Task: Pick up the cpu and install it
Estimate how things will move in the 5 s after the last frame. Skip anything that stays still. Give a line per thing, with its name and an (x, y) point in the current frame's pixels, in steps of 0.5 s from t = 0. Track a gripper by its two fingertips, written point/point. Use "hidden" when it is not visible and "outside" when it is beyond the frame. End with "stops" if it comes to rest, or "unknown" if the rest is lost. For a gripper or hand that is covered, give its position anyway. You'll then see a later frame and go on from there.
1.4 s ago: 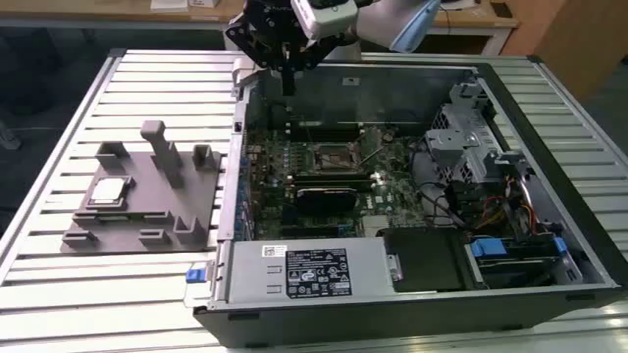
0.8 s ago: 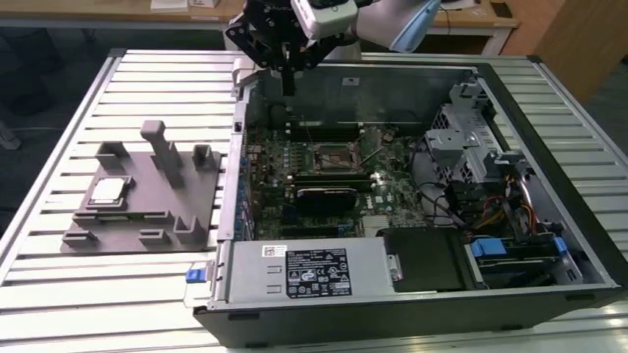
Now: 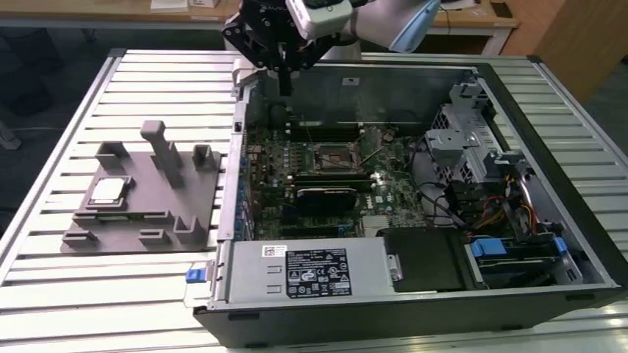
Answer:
gripper: (287, 92)/(286, 92) (282, 92)/(281, 92) (275, 92)/(274, 92) (269, 92)/(268, 92) (263, 92)/(262, 92) (255, 92)/(255, 92) (248, 92)/(248, 92) (239, 92)/(239, 92) (231, 92)/(231, 92) (224, 92)/(224, 92) (217, 92)/(217, 92)

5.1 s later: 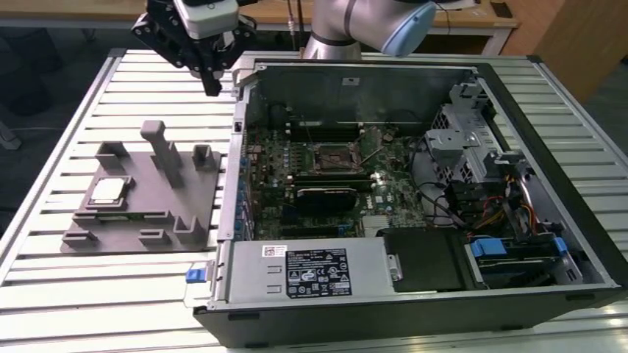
gripper: (216, 92)/(215, 92) (209, 92)/(208, 92) (200, 92)/(200, 92) (191, 92)/(191, 92) (181, 93)/(181, 93) (171, 93)/(171, 93) (163, 94)/(163, 94) (156, 95)/(155, 95) (150, 96)/(150, 96) (144, 97)/(144, 97) (138, 98)/(138, 98)

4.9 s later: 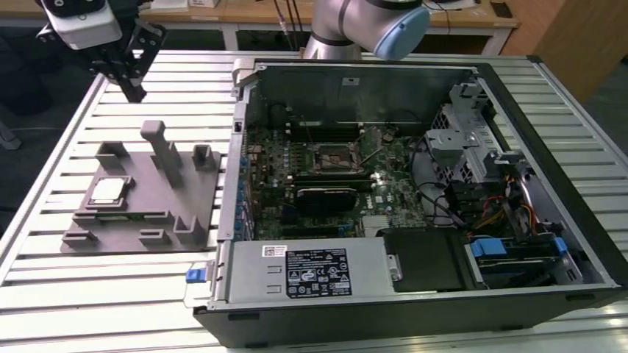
gripper: (140, 98)/(139, 98) (135, 99)/(135, 99) (130, 99)/(130, 99) (125, 98)/(124, 98) (118, 98)/(118, 98) (112, 99)/(112, 99) (108, 102)/(108, 102) (106, 104)/(105, 104) (103, 106)/(102, 106) (100, 109)/(99, 109) (101, 113)/(100, 113)

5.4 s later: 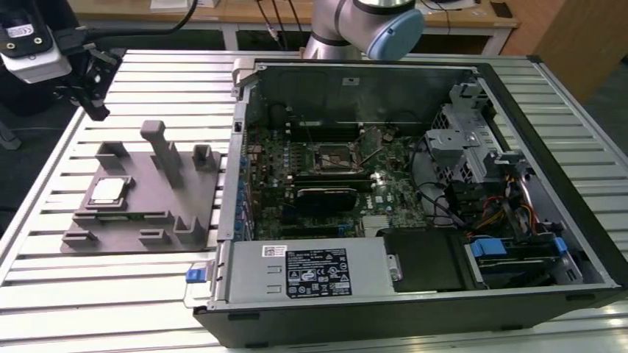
gripper: (103, 116)/(102, 116) (105, 120)/(105, 120) (106, 123)/(106, 123) (106, 126)/(105, 126) (106, 129)/(105, 129) (106, 129)/(105, 129) (104, 130)/(103, 129) (102, 130)/(101, 130) (100, 130)/(99, 130) (98, 133)/(97, 133) (97, 136)/(97, 136)

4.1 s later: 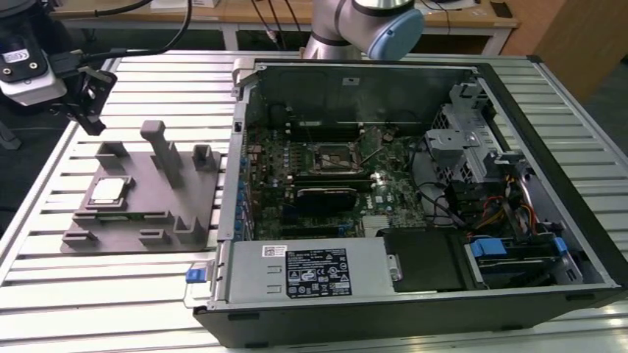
gripper: (99, 131)/(99, 131) (98, 134)/(97, 134) (97, 137)/(97, 137) (97, 140)/(96, 140) (96, 143)/(96, 143) (96, 147)/(96, 147) (96, 152)/(96, 152) (96, 158)/(96, 158) (97, 163)/(96, 163) (98, 168)/(97, 168) (99, 172)/(98, 172)

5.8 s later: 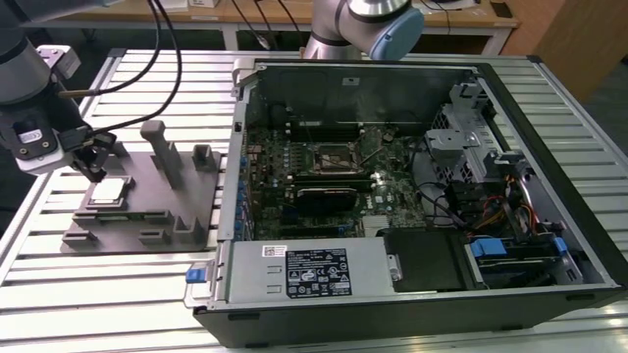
gripper: (100, 177)/(100, 177) (102, 181)/(102, 181) (104, 184)/(104, 184) (106, 187)/(106, 187) (106, 187)/(106, 187) (107, 189)/(106, 189) (106, 189)/(106, 189) (107, 189)/(106, 189) (112, 189)/(100, 189) (117, 189)/(95, 188) (122, 189)/(88, 187)

